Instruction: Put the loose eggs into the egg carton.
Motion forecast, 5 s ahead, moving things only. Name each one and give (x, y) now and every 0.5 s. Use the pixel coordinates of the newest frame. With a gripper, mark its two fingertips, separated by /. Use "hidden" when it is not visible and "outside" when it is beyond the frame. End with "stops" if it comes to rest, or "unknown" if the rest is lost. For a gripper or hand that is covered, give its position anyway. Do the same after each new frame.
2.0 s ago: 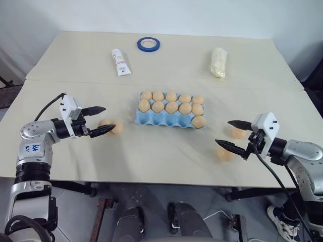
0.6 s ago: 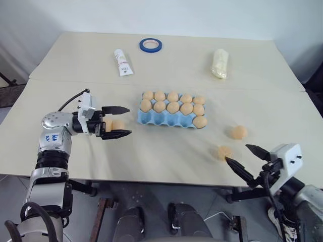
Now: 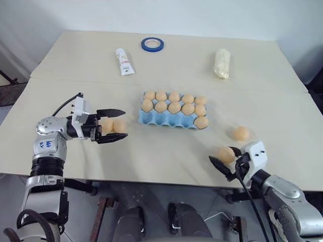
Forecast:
brown egg: (226, 155) (219, 140) (207, 132) (196, 125) (187, 119) (187, 119) (187, 119) (187, 119) (184, 119) hidden (184, 119)
brown egg: (240, 133) (240, 133) (240, 133) (240, 133) (240, 133) (240, 133) (241, 133) (241, 128) (190, 103) (172, 116) (169, 119)
left gripper: (126, 112)/(128, 135) (125, 111)/(128, 134) (123, 110)/(127, 132) (121, 108)/(126, 131) (120, 106)/(126, 130) (118, 107)/(124, 129) (117, 106)/(123, 129) (113, 108)/(121, 131) (100, 106)/(112, 128) (94, 107)/(109, 128) (83, 106)/(100, 124)
right gripper: (228, 147)/(209, 156) (223, 133)/(209, 138) (222, 126)/(207, 135) (222, 120)/(205, 132) (229, 122)/(211, 136) (252, 129)/(232, 140) (249, 125)/(227, 130) (247, 123)/(229, 125) (195, 96)/(179, 102) (173, 101)/(157, 114) (181, 99)/(165, 115)

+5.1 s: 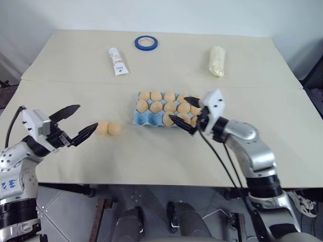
brown egg: (115, 128) (115, 128) (117, 128) (118, 127) (119, 127) (119, 126) (123, 124) (131, 119) (149, 111) (161, 112) (159, 118)
brown egg: (102, 127) (102, 127) (104, 127) (105, 127) (107, 126) hidden hidden (82, 118) (83, 119) (88, 120) (94, 122)
left gripper: (80, 105)/(98, 123) (44, 126)/(68, 138) (59, 124)/(83, 136) (98, 111)/(120, 122) (113, 114)/(134, 122) (115, 118)/(136, 125) (118, 117)/(138, 123) (124, 112)/(143, 116) (143, 105)/(160, 109) (158, 100)/(175, 107) (145, 106)/(162, 118)
right gripper: (184, 98)/(169, 115) (211, 125)/(207, 147) (213, 127)/(209, 149) (213, 126)/(208, 147) (213, 126)/(208, 147) (214, 125)/(208, 145) (215, 124)/(208, 145) (216, 125)/(209, 145) (218, 125)/(210, 145) (222, 126)/(213, 145) (227, 125)/(216, 145)

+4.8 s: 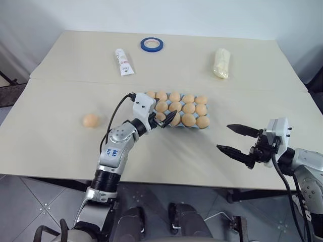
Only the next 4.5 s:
brown egg: (91, 120) (99, 123) (106, 125) (109, 128) (109, 128) (117, 110) (134, 106) (145, 115) (146, 118) (146, 118)
left gripper: (159, 99)/(177, 110) (122, 117)/(138, 131) (87, 129)/(104, 141) (93, 119)/(111, 130) (108, 119)/(119, 126) (123, 103)/(131, 110) (141, 97)/(147, 106) (146, 95)/(154, 109) (127, 101)/(137, 117) (115, 111)/(124, 127)

